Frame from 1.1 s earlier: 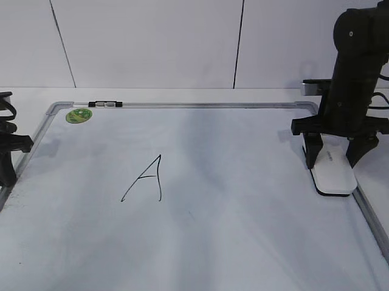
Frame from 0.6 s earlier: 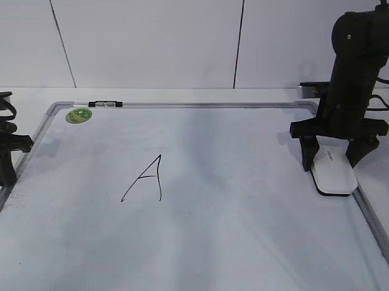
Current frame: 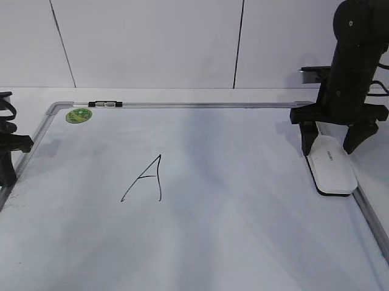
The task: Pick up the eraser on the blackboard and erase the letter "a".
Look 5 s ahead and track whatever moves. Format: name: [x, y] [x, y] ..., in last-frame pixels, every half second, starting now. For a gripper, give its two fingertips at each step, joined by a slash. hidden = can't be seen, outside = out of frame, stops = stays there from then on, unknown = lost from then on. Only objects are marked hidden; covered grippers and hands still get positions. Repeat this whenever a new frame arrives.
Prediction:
robot's left gripper: [31, 173]/[32, 173] [28, 174]/[34, 174] [21, 171]/[36, 170] [17, 158]/[32, 157] outside/[15, 119] outside outside outside stops
robot's right gripper: [307, 154]/[345, 153] [307, 153]/[345, 151] [307, 153]/[345, 151] [310, 141]/[348, 140] [317, 104]/[359, 105] [362, 51]/outside outside outside outside outside outside

